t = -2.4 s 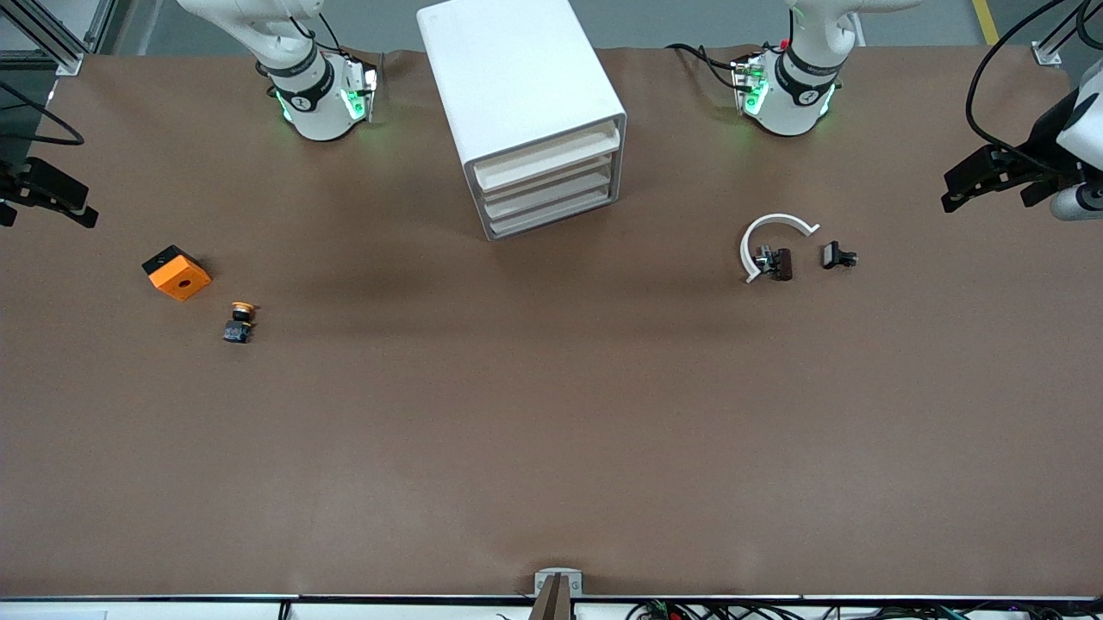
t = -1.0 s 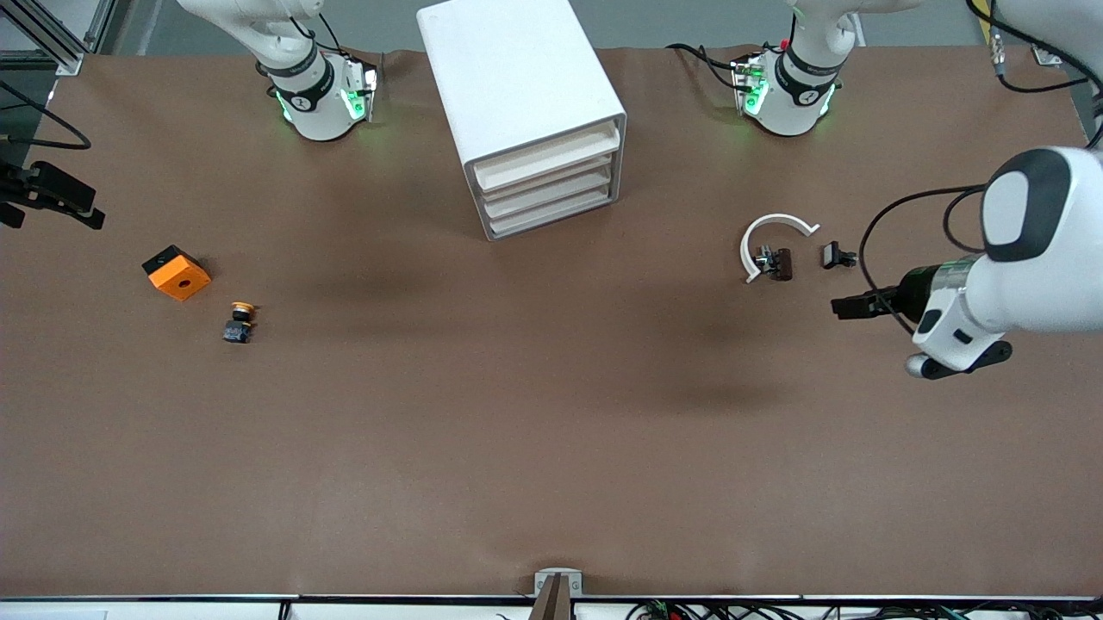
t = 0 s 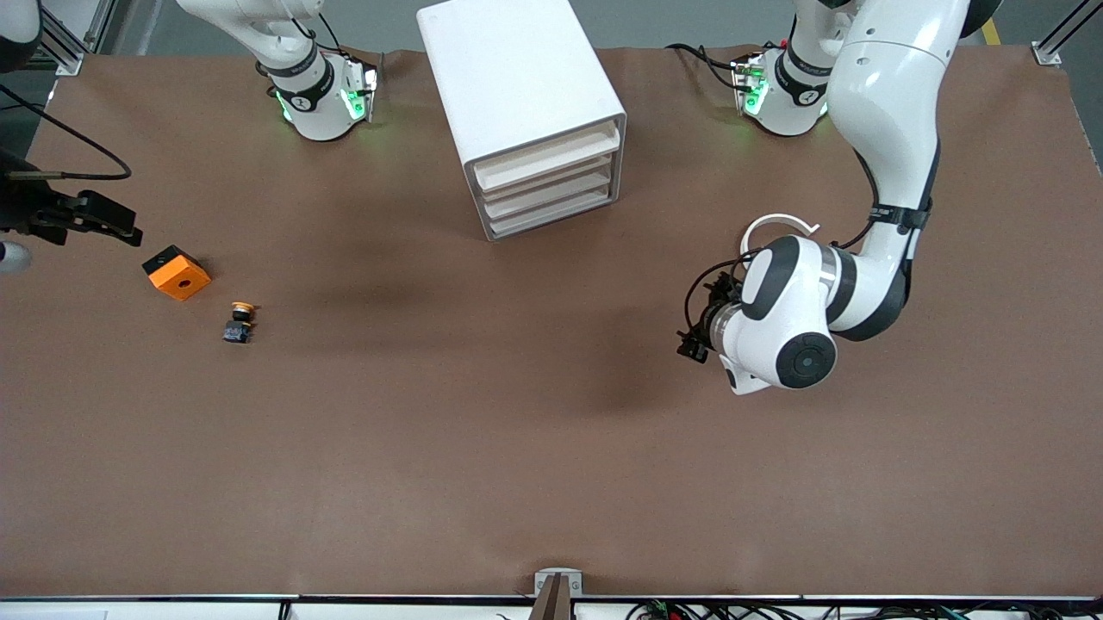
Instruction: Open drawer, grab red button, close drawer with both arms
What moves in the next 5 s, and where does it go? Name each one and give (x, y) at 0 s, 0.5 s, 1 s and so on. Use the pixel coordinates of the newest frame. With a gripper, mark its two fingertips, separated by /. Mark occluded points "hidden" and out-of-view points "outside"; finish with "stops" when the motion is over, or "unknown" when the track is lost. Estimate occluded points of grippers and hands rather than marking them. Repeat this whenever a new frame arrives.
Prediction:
robot's left gripper: (680, 331)/(703, 287) (625, 280)/(638, 235) (597, 246)/(606, 209) (571, 210)/(573, 191) (566, 194)/(566, 179) (563, 180)/(561, 168) (560, 177)/(558, 169) (559, 173)/(558, 168) (558, 172)/(557, 168) (560, 177)/(559, 173) (570, 196)/(569, 191)
robot's right gripper: (69, 238)/(139, 240) (135, 225)/(200, 238) (201, 206)/(261, 231) (287, 174)/(341, 207) (331, 163)/(381, 198) (374, 172)/(420, 210) (394, 174)/(437, 213) (397, 174)/(441, 213) stops

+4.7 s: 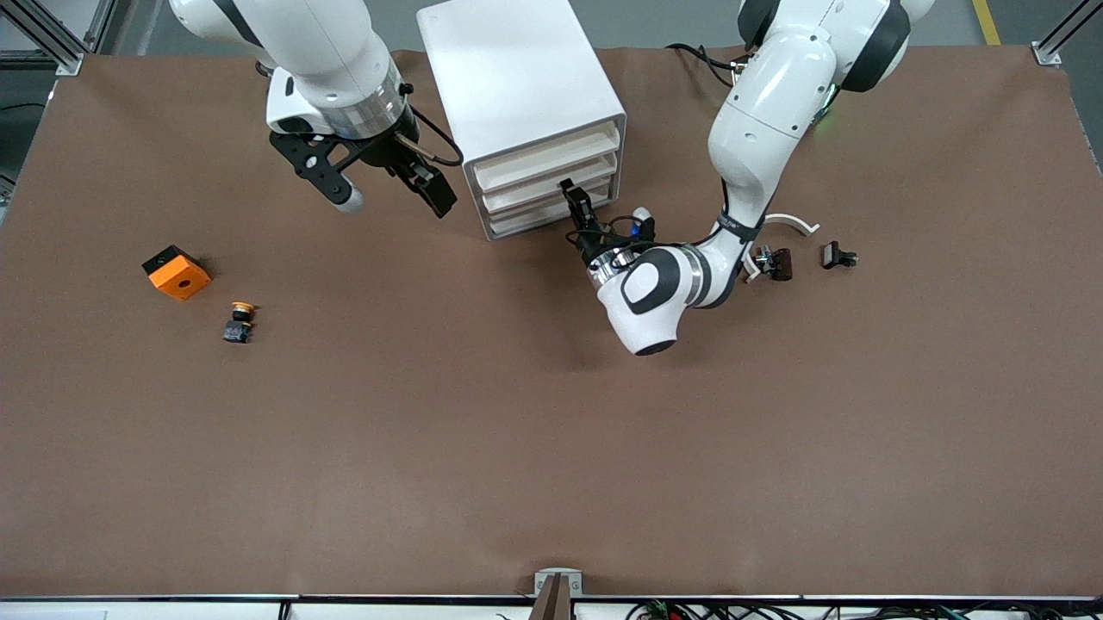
white drawer: (534, 143) (545, 166) (554, 185) (566, 209) (570, 219) stops
red push button: hidden (550, 174) (559, 190) (571, 216) (574, 227) stops
robot's left gripper: (564, 184)/(563, 180) (575, 206)/(574, 201) (587, 228)/(586, 223) (605, 257)/(605, 252) (618, 269)/(617, 258) (639, 306)/(637, 271) (686, 343)/(685, 302) (718, 358)/(725, 309) (748, 358)/(765, 308) (763, 354)/(796, 309) (778, 343)/(824, 308)
robot's right gripper: (399, 172)/(443, 211) (403, 174)/(447, 213) (405, 178)/(449, 216) (425, 179)/(469, 217) (481, 188)/(520, 227) (520, 192)/(555, 231) (538, 209)/(572, 245) (543, 214)/(576, 249) (551, 223)/(570, 242) stops

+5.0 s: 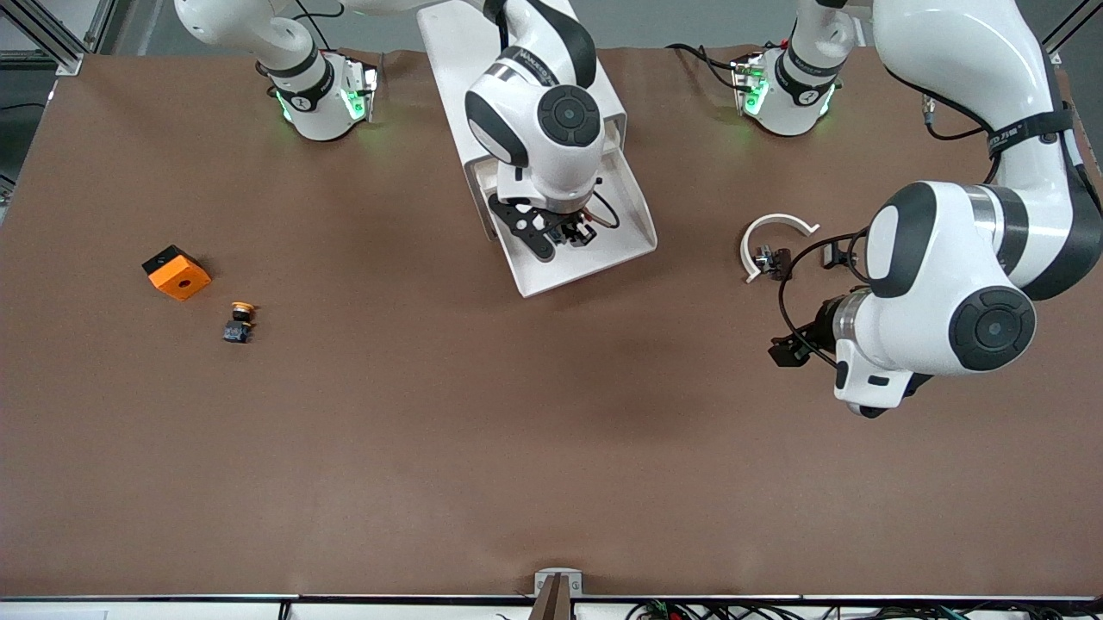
white drawer: (570, 219) (570, 219) (570, 219) (570, 219) (570, 219) (568, 215) (556, 194) (543, 166) (534, 143) stops
red push button: (572, 226) (491, 227) (346, 238) (303, 276) (260, 314) (249, 330) (264, 327) stops
robot's left gripper: (777, 343)/(824, 308) (763, 339)/(811, 306) (729, 348)/(782, 327) (664, 345)/(715, 332) (614, 312)/(662, 298) (599, 277)/(645, 267) (584, 252)/(629, 243) (564, 225)/(608, 217) (547, 200)/(591, 192) (540, 191)/(584, 182) (539, 190)/(582, 180)
robot's right gripper: (550, 223)/(565, 238) (471, 218)/(491, 232) (325, 248)/(351, 256) (250, 297)/(275, 299) (244, 329)/(266, 328) (234, 345)/(256, 344) (252, 339)/(272, 338) (248, 337)/(268, 337) (248, 338)/(269, 337) (231, 332)/(277, 331) (197, 318)/(248, 316)

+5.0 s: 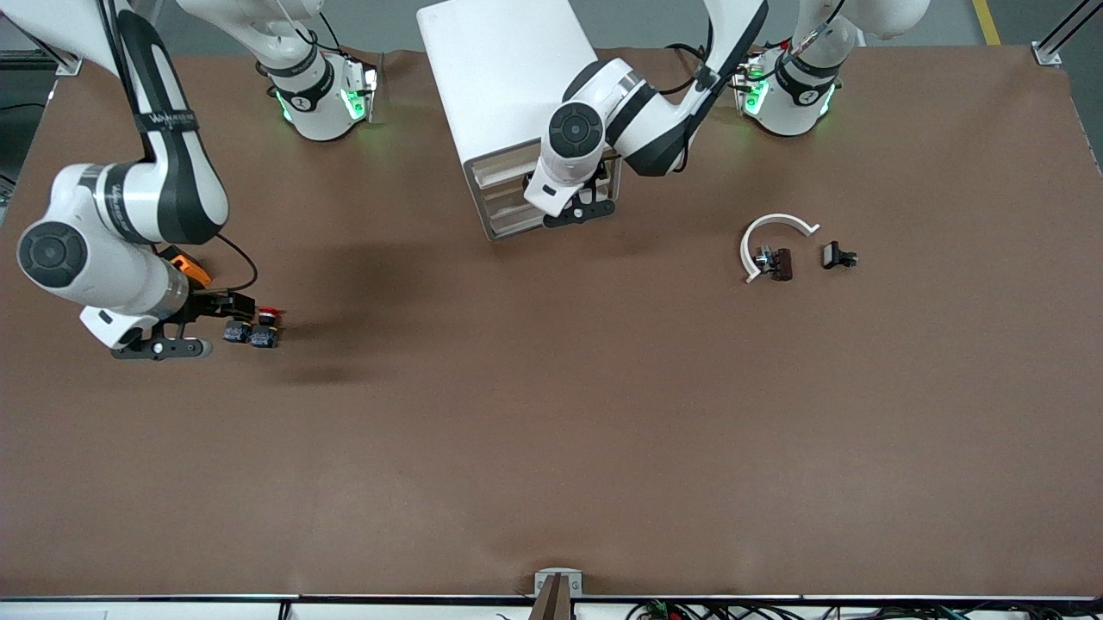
robot's left gripper: (539, 190)/(582, 180) (544, 206)/(588, 194) (596, 256)/(642, 239) (721, 299)/(769, 269) (811, 313)/(866, 285) (919, 280)/(983, 261) (960, 235)/(1028, 223) (958, 207)/(1028, 199) (929, 203)/(999, 199) (930, 197)/(1000, 192) (936, 195)/(1006, 189)
robot's right gripper: (195, 316)/(247, 314) (157, 277)/(217, 277) (80, 231)/(151, 234) (26, 213)/(103, 218) stops

